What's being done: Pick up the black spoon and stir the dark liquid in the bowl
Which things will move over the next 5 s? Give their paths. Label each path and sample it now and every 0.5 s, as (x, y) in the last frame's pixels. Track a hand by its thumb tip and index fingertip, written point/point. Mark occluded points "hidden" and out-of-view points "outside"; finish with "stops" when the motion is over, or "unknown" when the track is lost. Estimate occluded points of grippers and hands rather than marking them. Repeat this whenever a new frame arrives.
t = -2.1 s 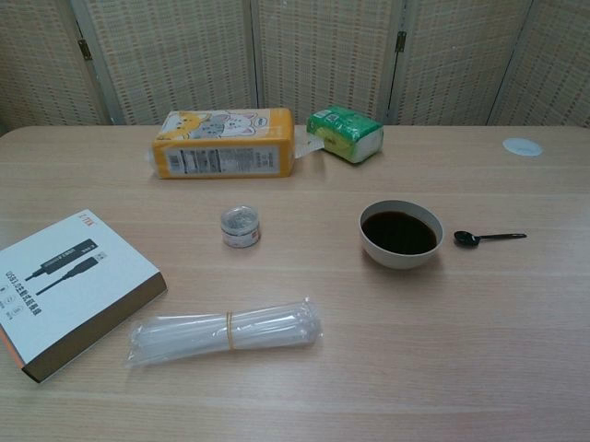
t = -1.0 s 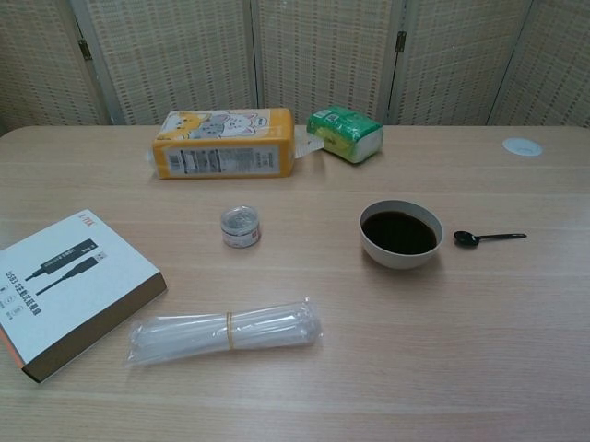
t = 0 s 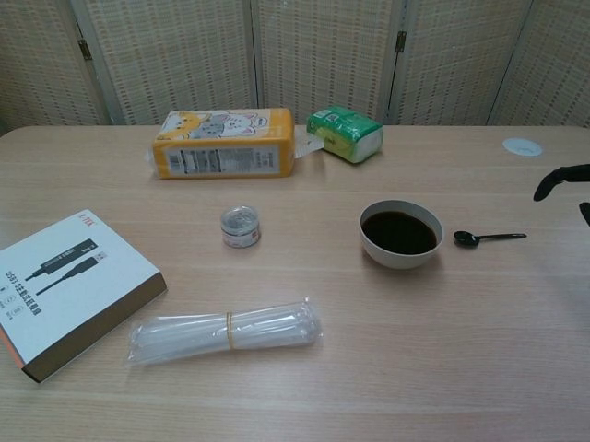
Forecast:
black plastic spoon: (485, 239) (485, 239) (485, 239) (485, 239) (480, 239) (476, 243) (476, 247) (478, 248) (494, 262) (506, 277) (506, 277)
five-fingered robot hand: (582, 205)/(537, 199) (536, 220)/(499, 217) (508, 229)/(477, 228) (487, 234)/(458, 237) (487, 244)/(460, 240) (510, 258)/(478, 254) (524, 255)/(490, 253) (537, 265)/(503, 262) (552, 265)/(516, 262) (550, 248)/(513, 232) (543, 248)/(505, 194)

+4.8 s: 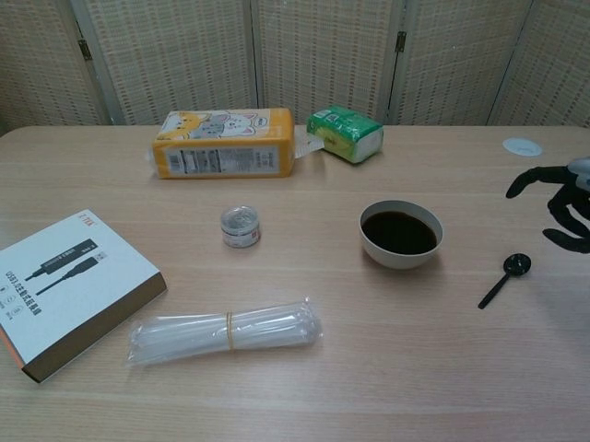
black plastic spoon: (506, 277) (506, 277) (506, 277) (506, 277) (506, 277) (506, 277) (511, 283) (512, 282) (515, 279) (515, 258) (471, 215)
five-fingered robot hand: (545, 232)/(509, 195) (539, 260)/(499, 200) (530, 269)/(491, 228) (511, 288)/(489, 266) (503, 295)/(488, 280) (499, 300)/(484, 286) (494, 299)/(489, 292) (494, 297)/(490, 290) (497, 293)/(492, 286) (498, 267)/(493, 259) (456, 212)/(452, 203)

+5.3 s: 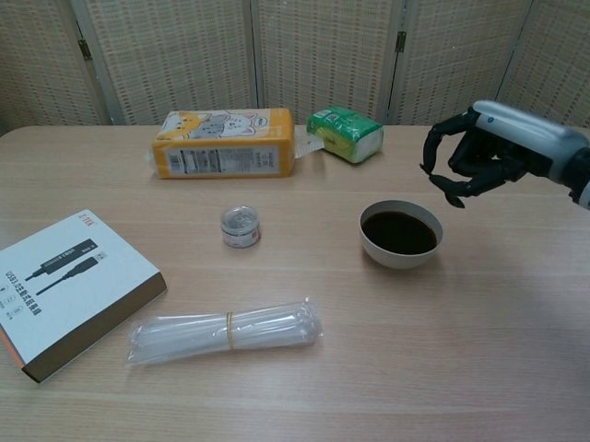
black plastic spoon: (445, 189) (393, 196) (369, 212) (374, 220) (391, 218) (388, 225) (385, 223) (383, 219) (396, 225) (390, 218) (401, 227)
five-fingered robot hand: (431, 179)/(428, 169) (386, 178)/(384, 171) (361, 193)/(359, 186) (364, 202)/(362, 195) (383, 203)/(381, 195) (375, 211)/(373, 204) (370, 210)/(367, 203) (367, 206)/(365, 199) (383, 211)/(381, 204) (377, 206)/(375, 198) (386, 216)/(384, 209)

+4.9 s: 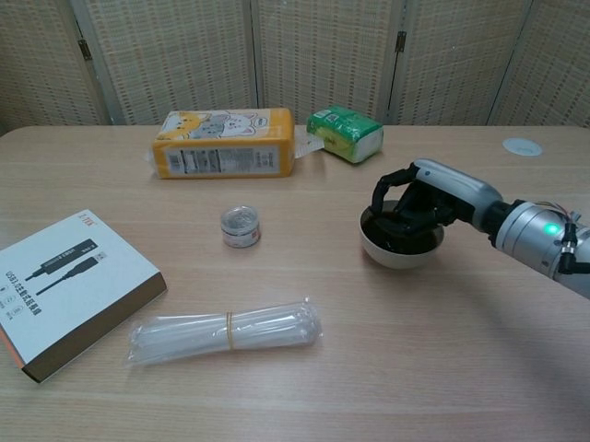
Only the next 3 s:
black plastic spoon: (393, 231) (395, 223) (378, 222) (396, 229) (380, 220) (390, 235) (399, 234)
five-fingered robot hand: (378, 220)/(375, 213) (378, 211)/(376, 204) (358, 211)/(356, 204) (378, 220)/(376, 213) (359, 209)/(357, 202) (368, 227)/(365, 217) (385, 233)/(378, 205)

